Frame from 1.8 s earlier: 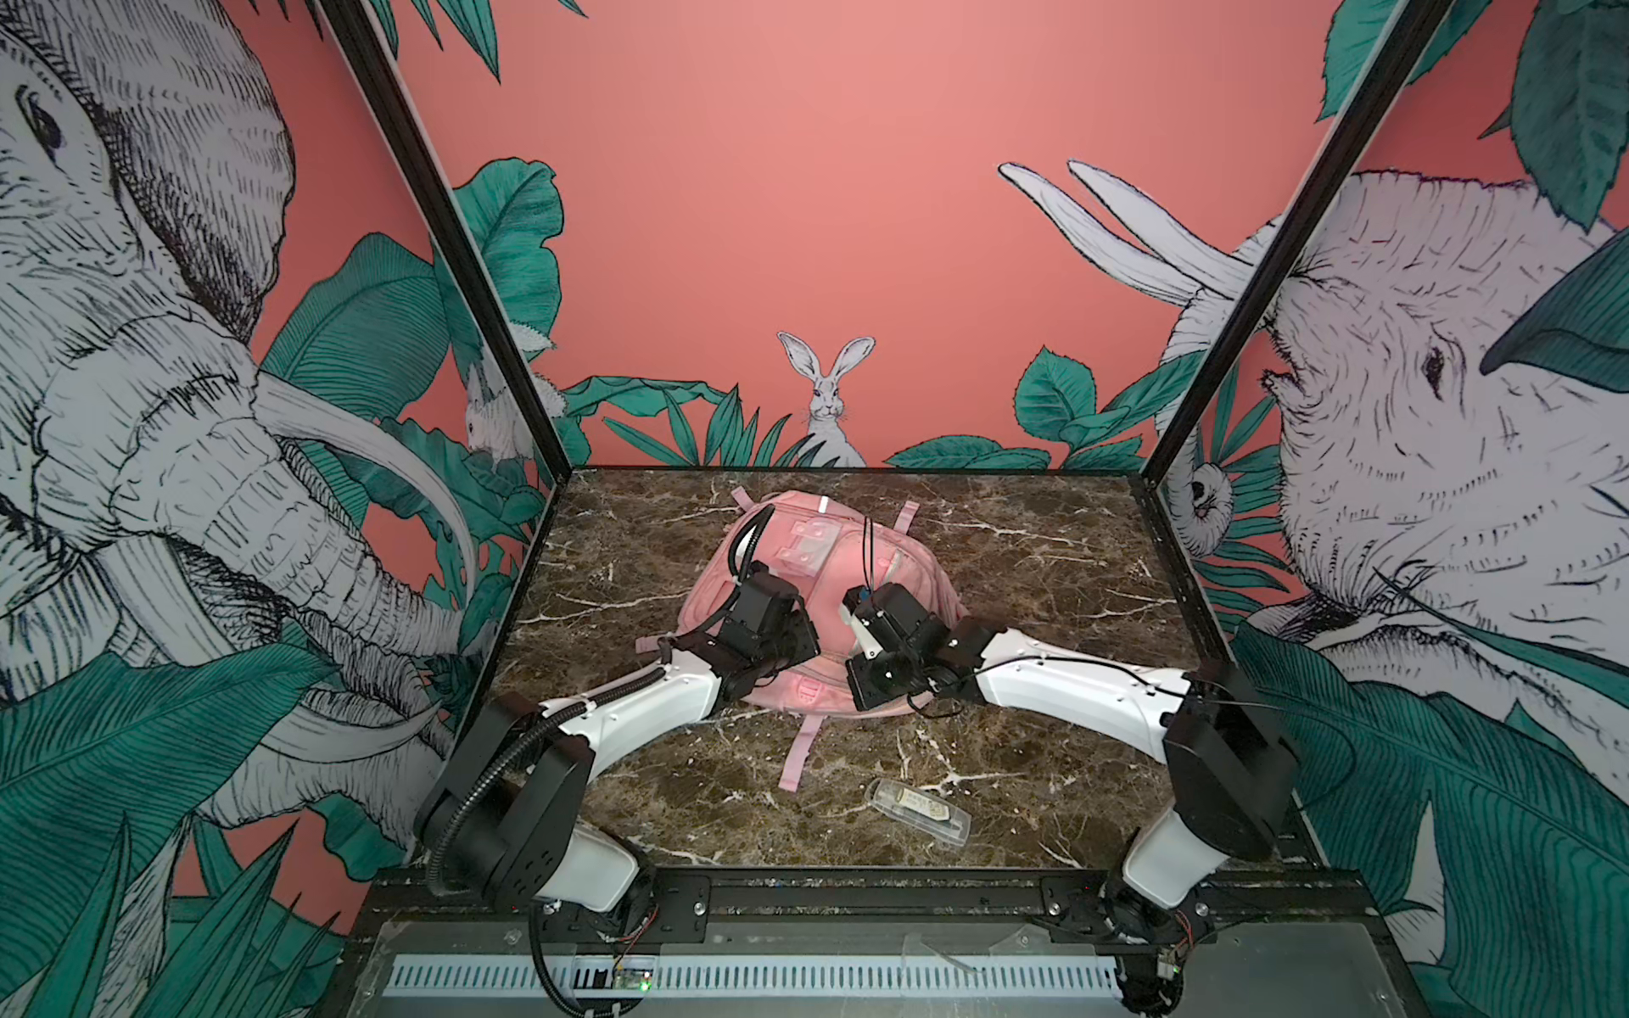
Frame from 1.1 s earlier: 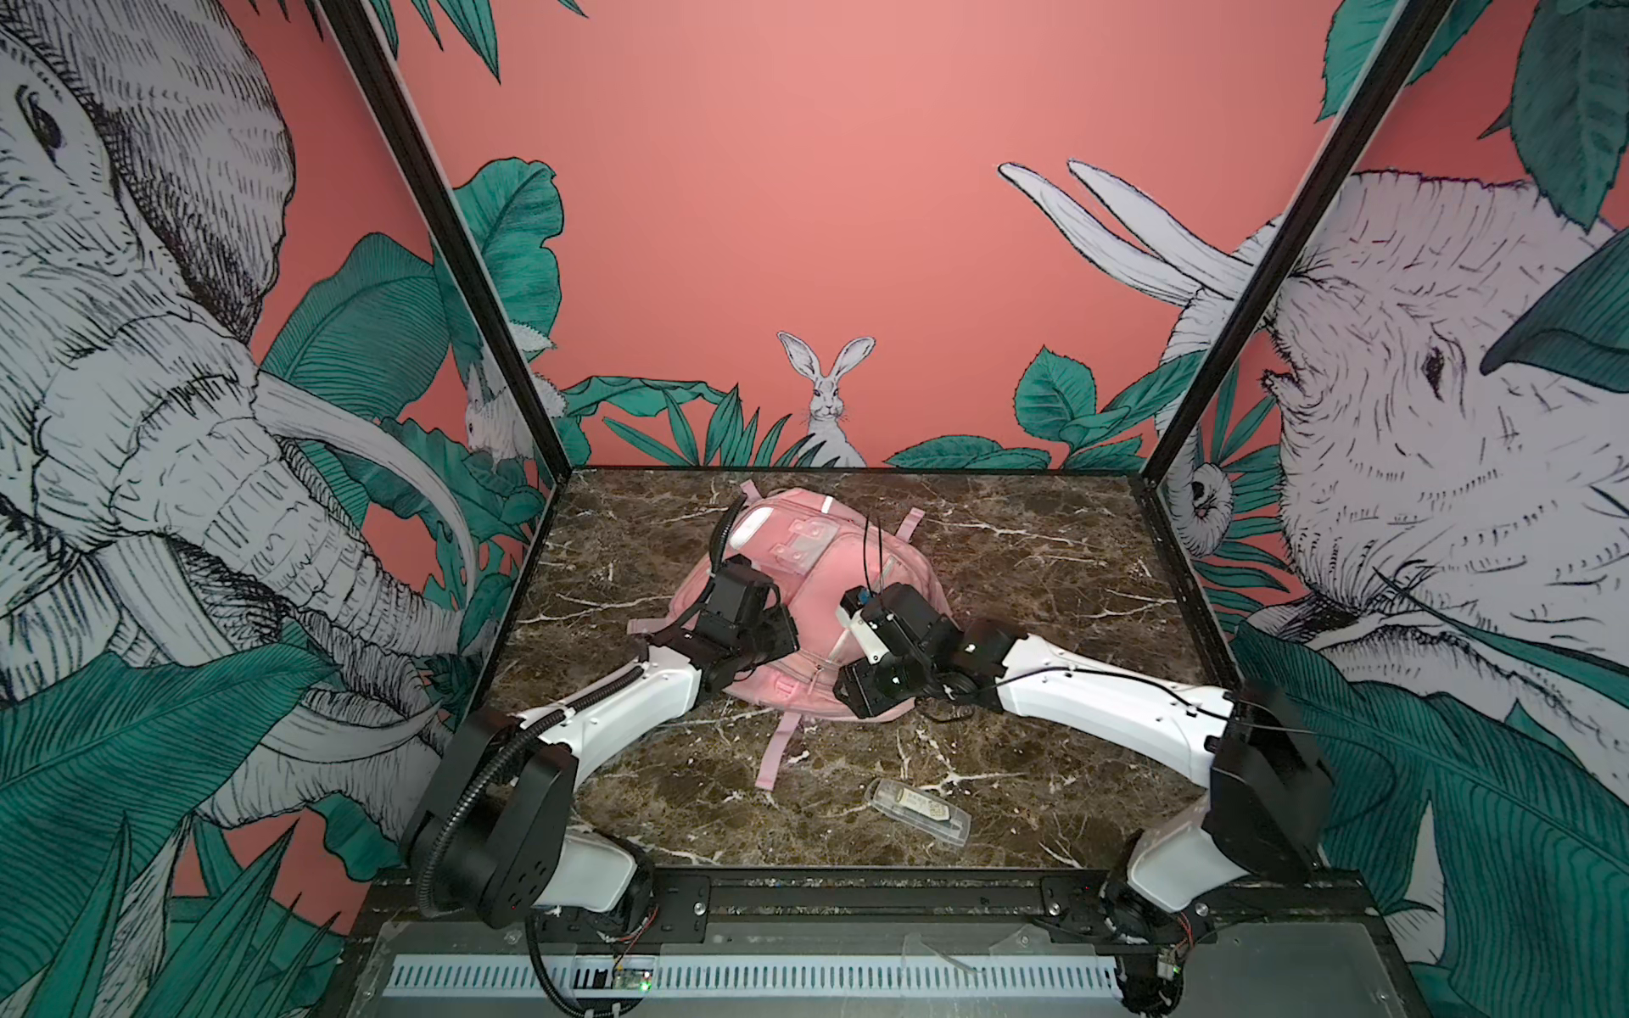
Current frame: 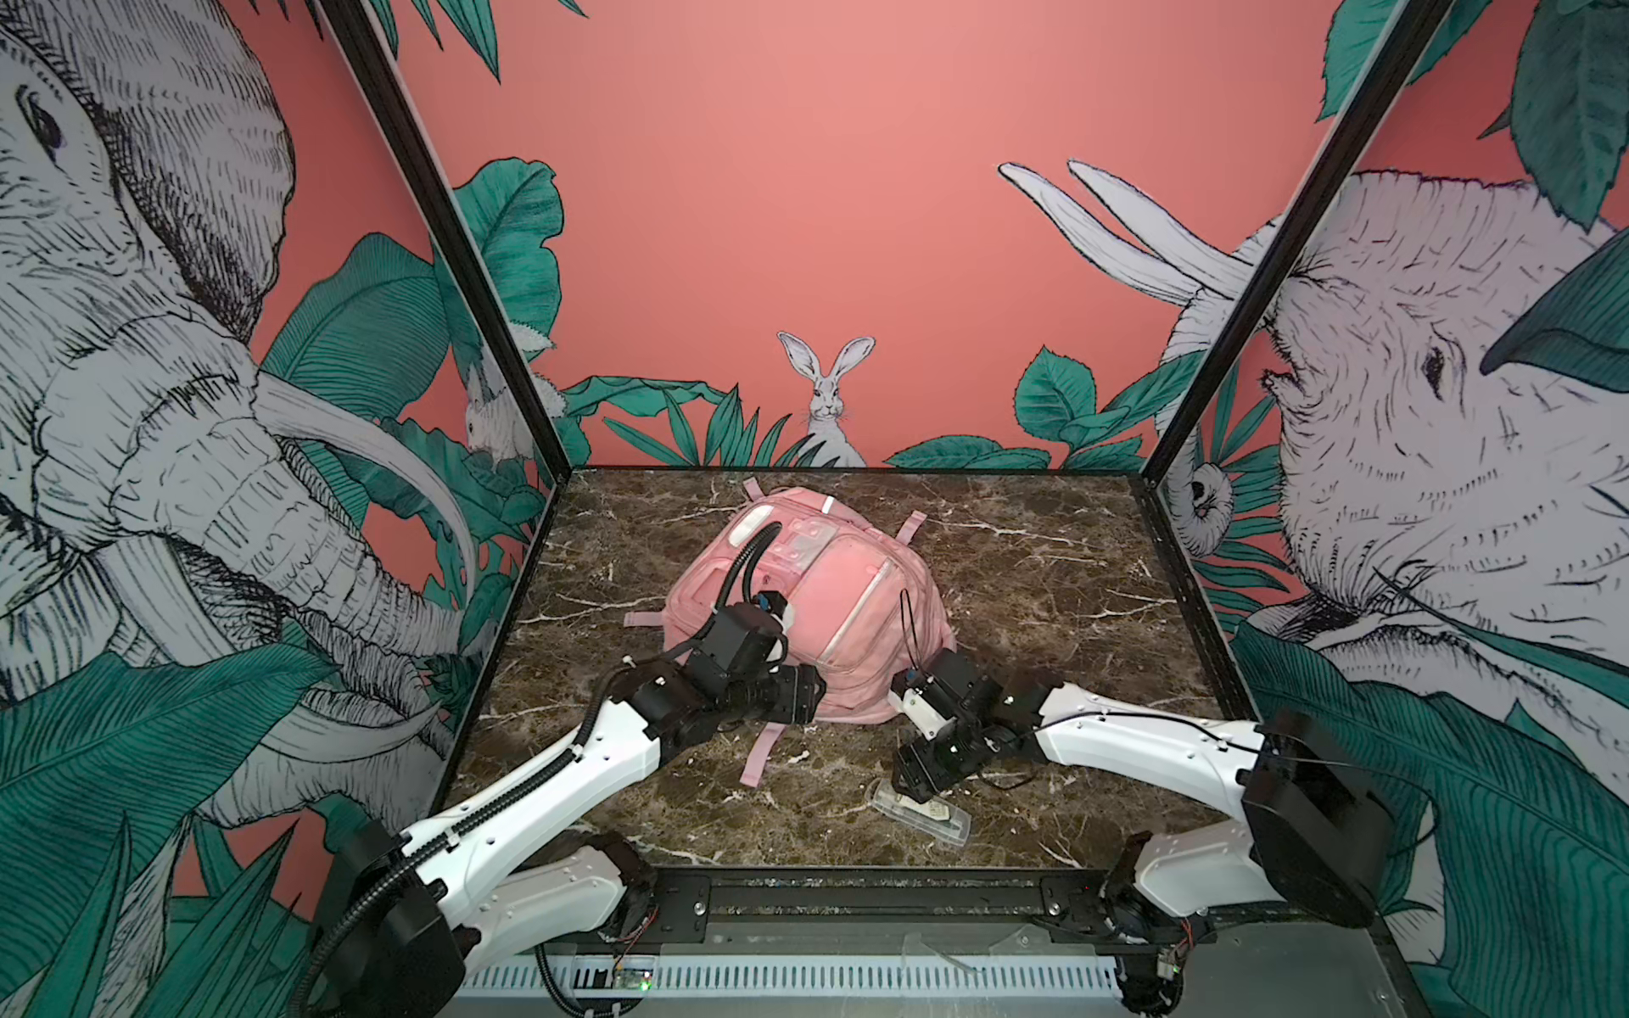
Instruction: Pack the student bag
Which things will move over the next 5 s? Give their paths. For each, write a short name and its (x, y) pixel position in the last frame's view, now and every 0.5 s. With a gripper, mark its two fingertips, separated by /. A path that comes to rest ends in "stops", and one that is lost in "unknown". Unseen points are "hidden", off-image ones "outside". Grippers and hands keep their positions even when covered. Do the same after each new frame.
clear plastic pencil case: (919, 812) (919, 812) (919, 812) (879, 821) (857, 827) (855, 829) (855, 830) (855, 830) (855, 830) (855, 830) (863, 790)
left gripper: (817, 713)/(825, 685) (832, 786)/(843, 758) (835, 786)/(845, 758) (825, 804)/(839, 770) (831, 818)/(844, 786) (846, 817)/(878, 818) (845, 813)/(883, 818) (843, 835)/(881, 842) (837, 865)/(881, 875) (835, 863)/(876, 873) (843, 849)/(871, 823)
right gripper: (916, 802)/(896, 771) (935, 826)/(912, 801) (942, 850)/(916, 822) (898, 877)/(872, 853) (883, 881)/(858, 856) (967, 848)/(944, 807) (986, 842)/(968, 799) (982, 840)/(962, 797) (975, 845)/(957, 797) (970, 842)/(952, 794) (944, 823)/(922, 787)

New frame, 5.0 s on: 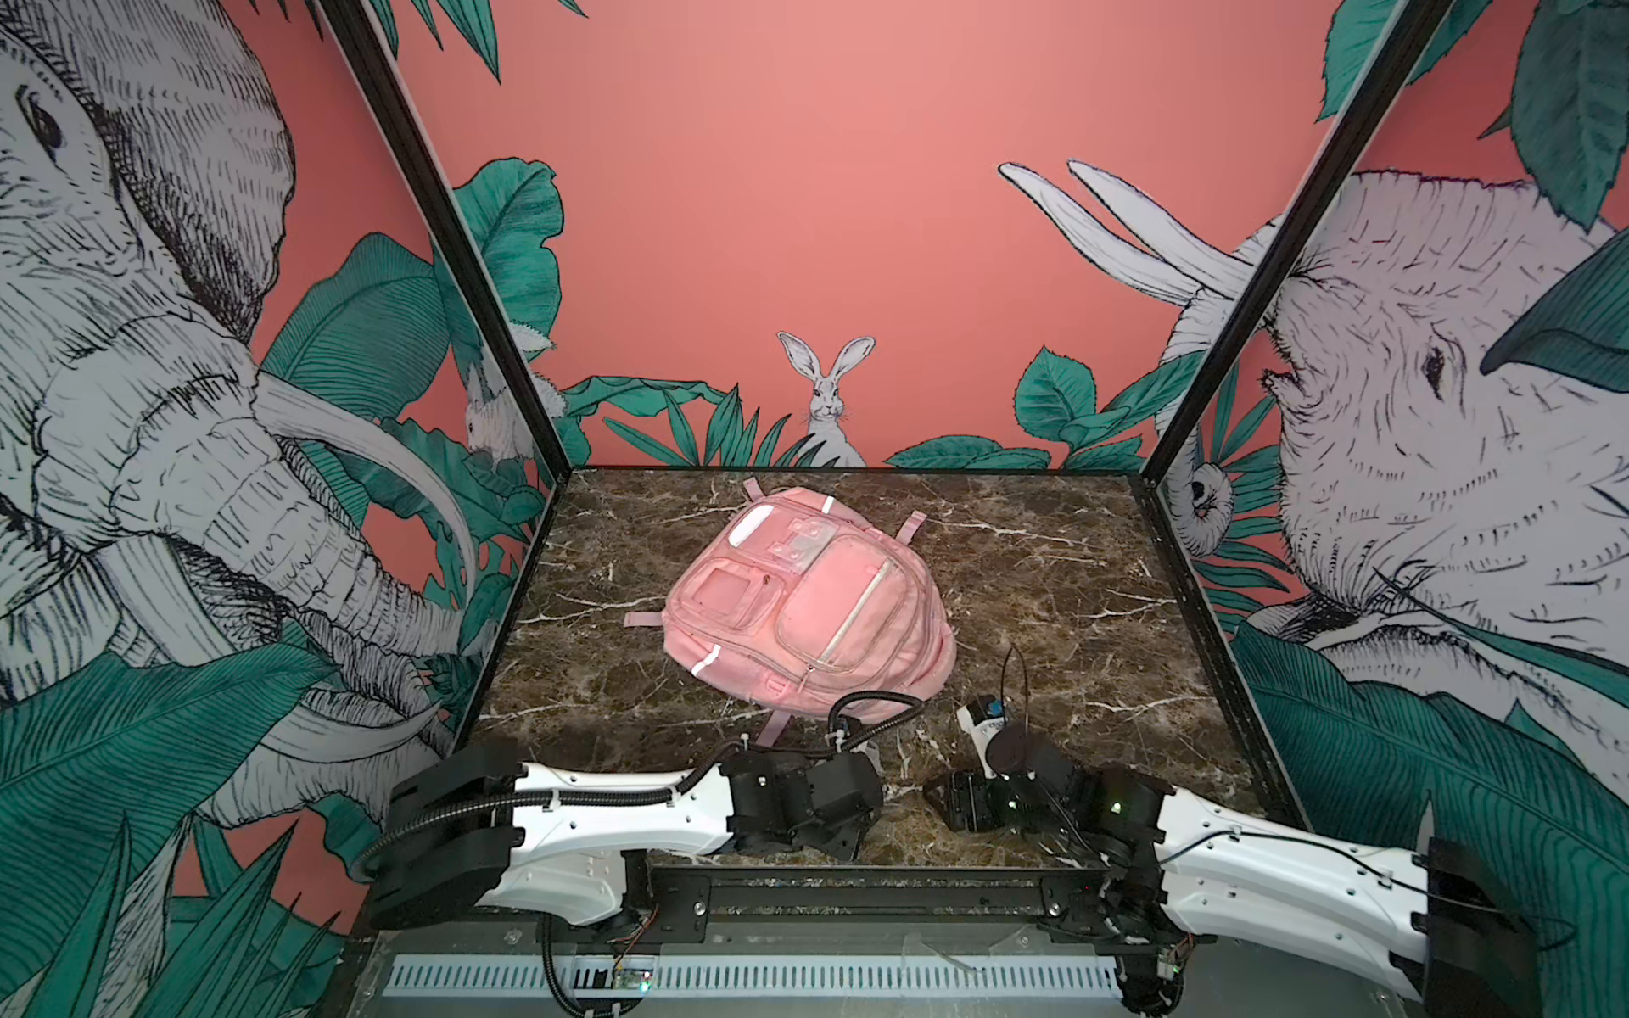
clear plastic pencil case: (863, 791) (863, 774) (865, 766) (867, 756) (885, 722) (916, 696) (948, 669) (939, 656) (919, 646) hidden hidden
left gripper: (843, 850)/(871, 825) (850, 835)/(876, 802) (853, 827)/(881, 791) (854, 815)/(880, 780) (861, 764)/(880, 732) (870, 729)/(892, 703) (879, 694)/(904, 675) (871, 669)/(894, 651) (858, 646)/(878, 629) (852, 640)/(872, 623) (846, 633)/(866, 617)
right gripper: (947, 825)/(924, 789) (904, 802)/(899, 761) (883, 786)/(881, 748) (881, 774)/(878, 738) (888, 724)/(880, 702) (920, 698)/(911, 678) (953, 672)/(943, 654) (944, 658)/(935, 639) (924, 646)/(916, 626) (907, 632)/(901, 611) (891, 617)/(885, 597)

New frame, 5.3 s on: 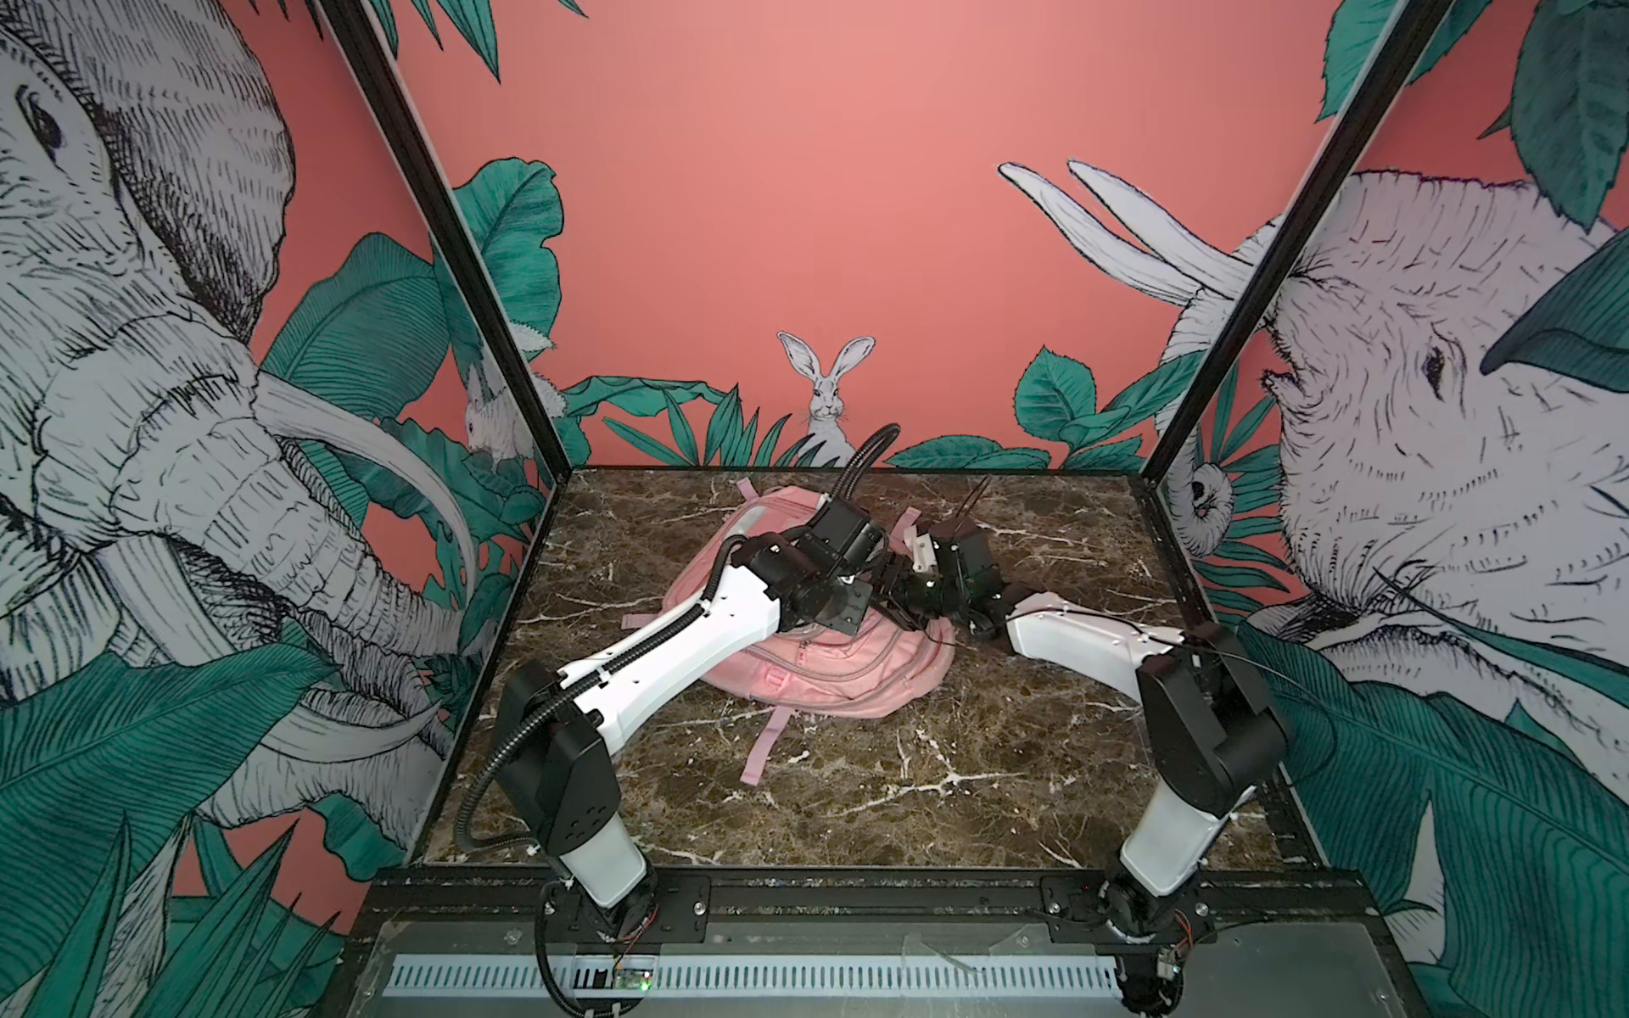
pink backpack: (809, 603) (809, 603) (811, 603) (818, 602) (824, 600) (826, 598) (829, 596) (830, 597) (830, 600) (827, 585) (817, 559)
left gripper: (843, 629)/(863, 613) (866, 646)/(885, 629) (876, 653)/(893, 635) (811, 649)/(820, 631) (778, 645)/(780, 628) (789, 638)/(790, 622) (800, 631)/(800, 616) (805, 628)/(805, 613) (806, 627)/(806, 613) (795, 603)/(795, 588) (777, 569)/(777, 551)
right gripper: (881, 608)/(876, 588) (911, 634)/(903, 615) (923, 662)/(914, 643) (863, 687)/(857, 668) (825, 695)/(820, 676) (820, 695)/(817, 676) (816, 695)/(813, 675) (837, 692)/(834, 671) (876, 689)/(871, 666) (890, 710)/(881, 685) (883, 739)/(870, 710)

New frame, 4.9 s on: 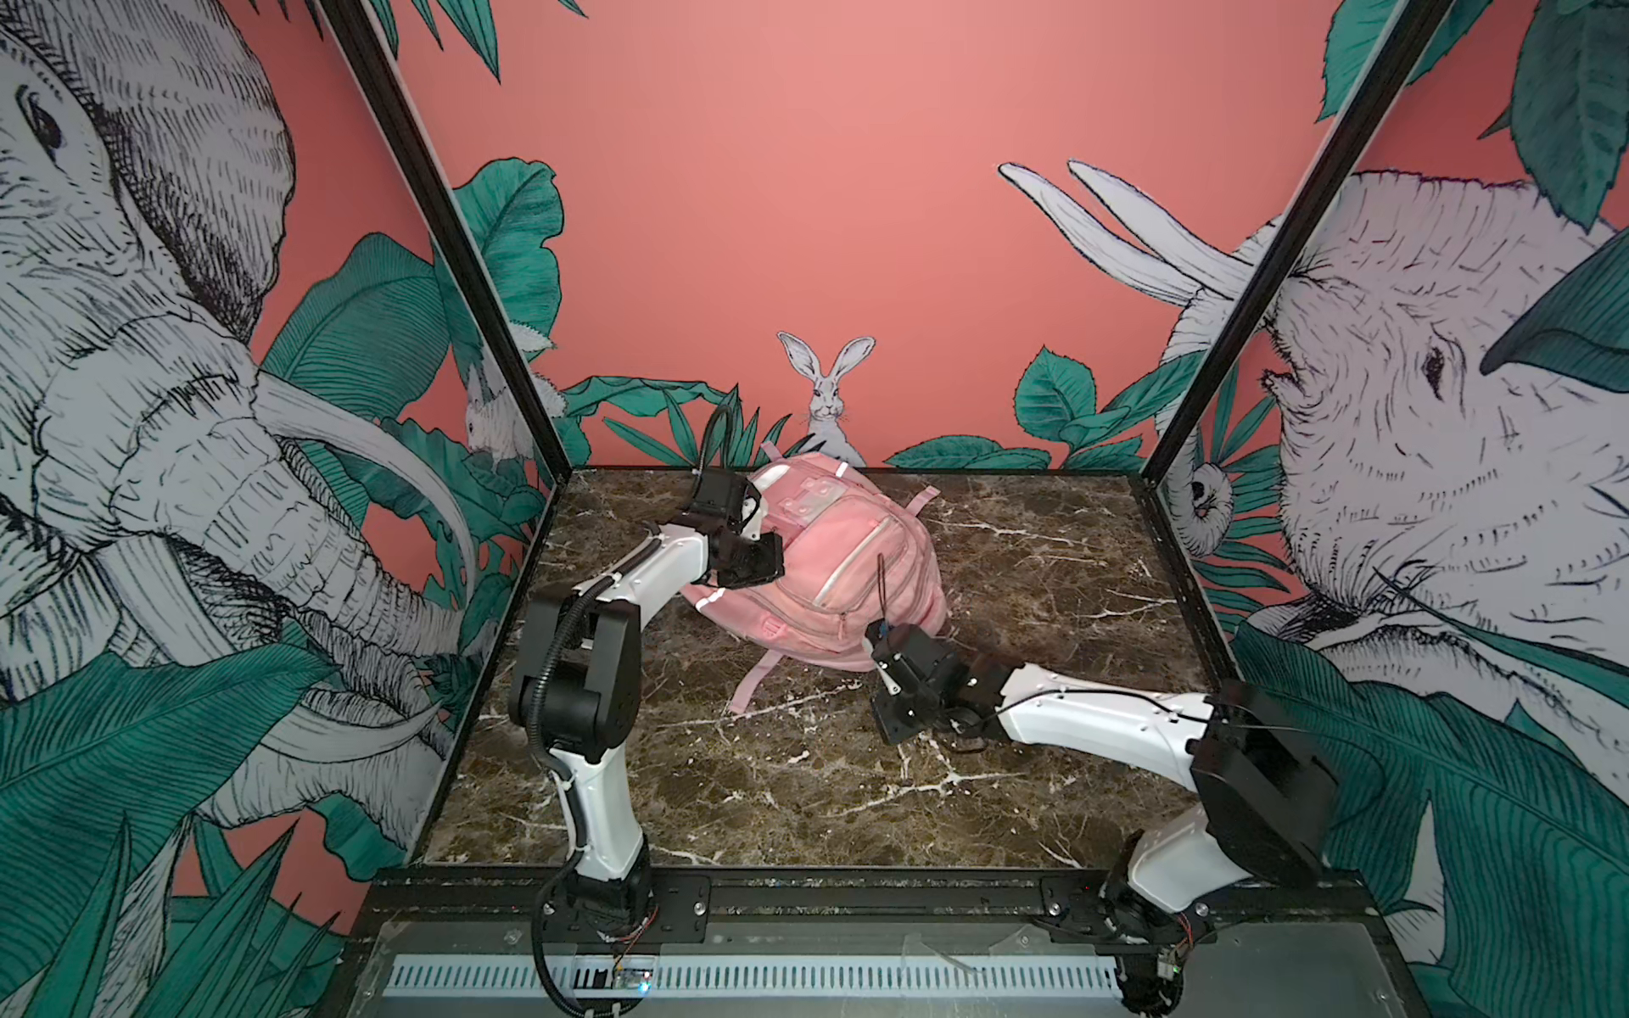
pink backpack: (822, 565) (806, 552) (802, 556) (802, 559) (809, 571) (819, 585) (823, 592) stops
left gripper: (779, 573)/(779, 555) (770, 570)/(771, 552) (766, 579)/(769, 561) (766, 582)/(769, 564) (774, 584)/(775, 567) (776, 579)/(776, 561) (775, 597)/(775, 580) (776, 634)/(776, 618) (781, 634)/(781, 618) (779, 634)/(779, 618) (769, 615)/(769, 599)
right gripper: (888, 741)/(876, 713) (853, 692)/(843, 665) (830, 645)/(822, 623) (833, 652)/(825, 629) (849, 666)/(841, 643) (823, 693)/(815, 670) (799, 706)/(792, 683) (799, 708)/(792, 685) (830, 713)/(820, 690) (896, 680)/(886, 657) (900, 685)/(890, 660)

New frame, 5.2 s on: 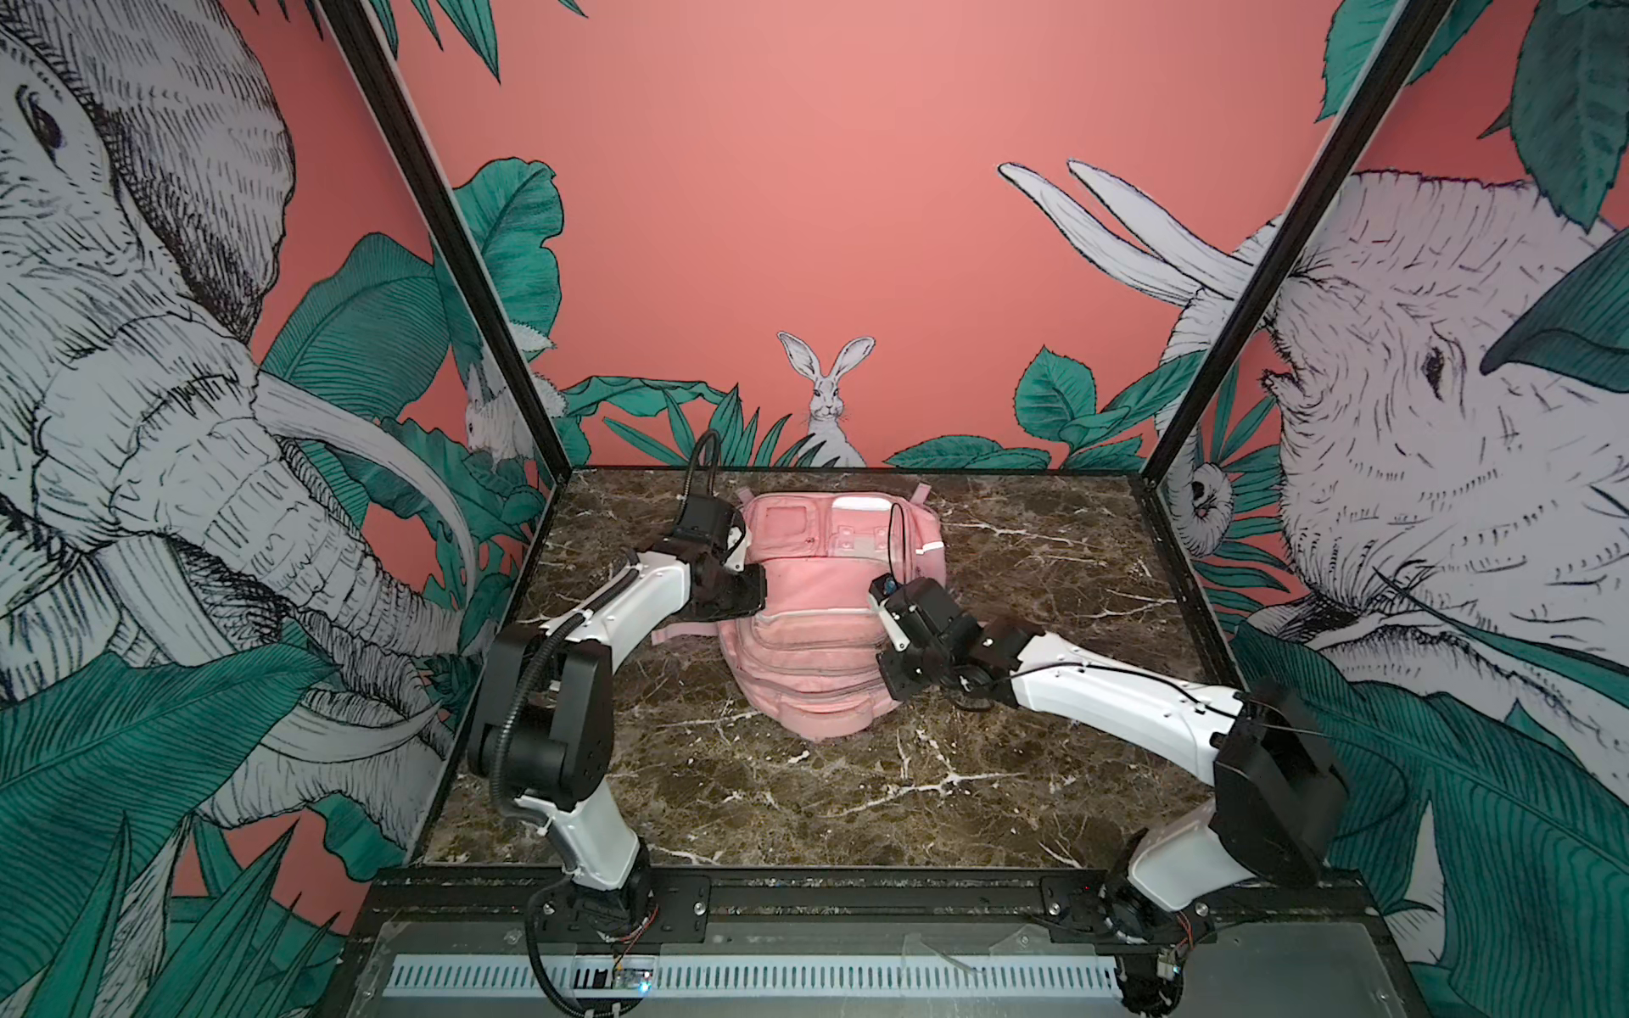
left gripper: (764, 603)/(764, 585) (758, 575)/(756, 550) (786, 649)/(779, 634) (784, 644)/(779, 629) (789, 641)/(781, 629) (792, 639)/(786, 626) (813, 630)/(808, 618) (821, 641)/(820, 622) (759, 628)/(755, 601) (718, 647)/(716, 614) (700, 664)/(700, 629)
right gripper: (893, 695)/(883, 669) (837, 718)/(827, 695) (837, 718)/(827, 695) (863, 718)/(853, 692) (909, 690)/(901, 667) (899, 646)/(891, 624) (911, 623)/(906, 600) (948, 627)/(943, 598) (1022, 627)/(1019, 596) (1040, 646)/(1039, 614) (1041, 662)/(1041, 629)

